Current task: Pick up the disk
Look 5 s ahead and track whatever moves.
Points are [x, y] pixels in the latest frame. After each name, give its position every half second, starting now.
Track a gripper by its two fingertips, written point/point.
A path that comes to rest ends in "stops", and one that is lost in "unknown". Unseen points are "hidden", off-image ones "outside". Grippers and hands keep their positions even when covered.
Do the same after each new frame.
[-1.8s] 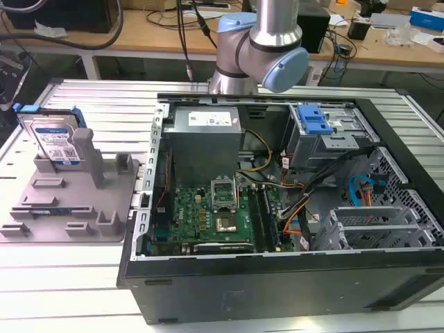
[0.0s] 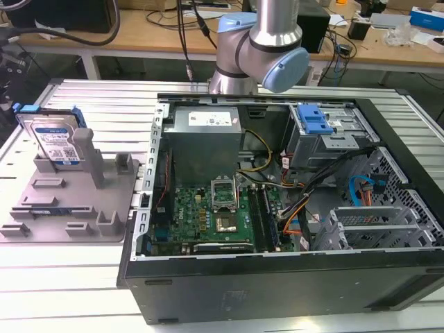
black two-finger gripper: [1, 129]/[16, 119] [3, 129]/[14, 118] [6, 129]/[12, 117] [12, 129]/[9, 116] [19, 128]/[7, 116] [23, 127]/[5, 116] [25, 126]/[3, 116] [25, 123]/[3, 117] [25, 121]/[3, 118] [26, 119]/[4, 119] [25, 117]/[13, 114]

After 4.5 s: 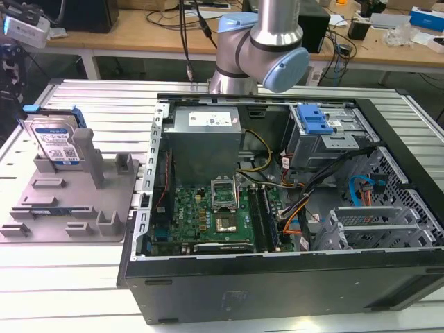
black two-finger gripper: [26, 119]/[4, 119] [25, 117]/[13, 114] [25, 115]/[22, 109] [24, 112]/[30, 103] [24, 108]/[38, 97] [24, 108]/[37, 97] [21, 108]/[33, 97] [18, 109]/[30, 97] [19, 111]/[30, 99] stops

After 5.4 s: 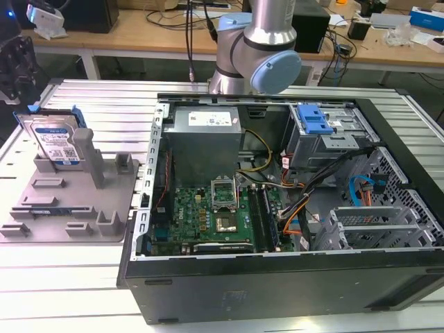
black two-finger gripper: [22, 115]/[31, 103] [24, 117]/[32, 104] [25, 118]/[33, 106] [26, 120]/[35, 108] [27, 122]/[35, 109] [28, 123]/[36, 111] [29, 125]/[37, 112] [30, 126]/[38, 114] [31, 128]/[39, 115] stops

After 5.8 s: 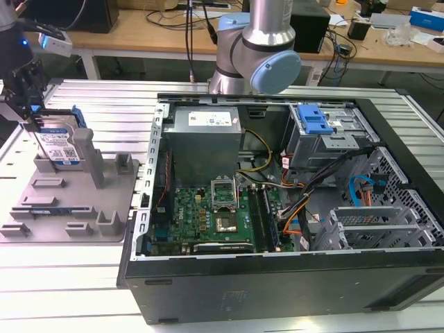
hard disk in blue caddy: [56, 137] [56, 137] [56, 137] [56, 137] [57, 137] [57, 137] [56, 136] [56, 135] [54, 132] [51, 126] [46, 115]
black two-finger gripper: [34, 131]/[40, 119] [36, 131]/[40, 122] [37, 131]/[40, 122] [37, 131]/[40, 122] [37, 131]/[40, 122] [37, 131]/[39, 122] [36, 130]/[39, 121] [36, 129]/[38, 120] [33, 126]/[36, 117] [29, 119]/[32, 110] [22, 106]/[25, 97]

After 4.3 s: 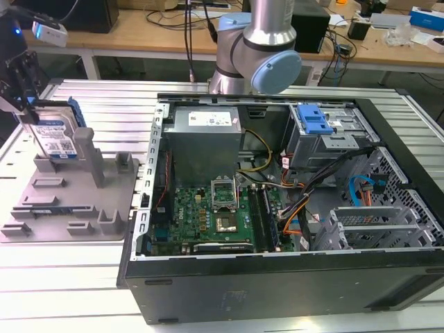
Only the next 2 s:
hard disk in blue caddy: [53, 130] [48, 119] [43, 108] [38, 96] [32, 83]
black two-finger gripper: [32, 123]/[35, 114] [25, 111]/[28, 102] [18, 97]/[21, 88] [10, 83]/[14, 74] [2, 68]/[6, 59]

